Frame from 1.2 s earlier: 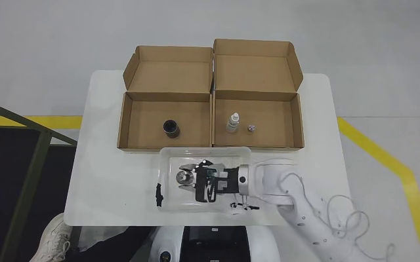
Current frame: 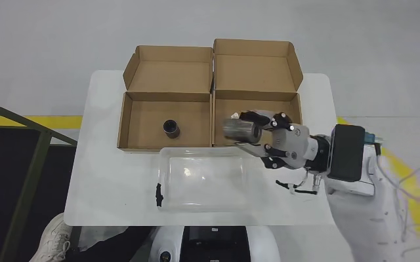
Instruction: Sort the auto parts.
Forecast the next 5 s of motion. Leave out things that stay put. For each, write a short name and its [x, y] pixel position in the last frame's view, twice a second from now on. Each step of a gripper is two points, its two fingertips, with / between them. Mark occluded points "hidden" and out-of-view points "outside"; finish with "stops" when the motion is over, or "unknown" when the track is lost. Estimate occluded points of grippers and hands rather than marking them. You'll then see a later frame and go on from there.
silver metal cylindrical sleeve: [242, 131] [236, 140] [222, 148] [199, 147] [192, 138] [191, 131] [191, 127] [192, 129] stops
robot's right gripper: [237, 140]/[242, 118] [255, 141]/[261, 117] [217, 157]/[220, 135] [191, 156]/[194, 140] [183, 145]/[187, 132] [183, 134]/[187, 123] [185, 130]/[190, 121] [186, 131]/[190, 122] [184, 134]/[191, 121] [176, 130]/[185, 112] [189, 143]/[201, 111]

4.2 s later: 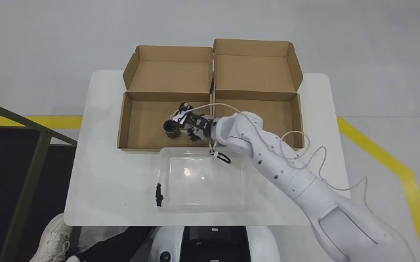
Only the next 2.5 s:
robot's right gripper: [181, 132]/[188, 117] [178, 134]/[187, 113] [207, 141]/[224, 106] [252, 141]/[280, 101] [283, 152]/[318, 116] [299, 156]/[338, 122]

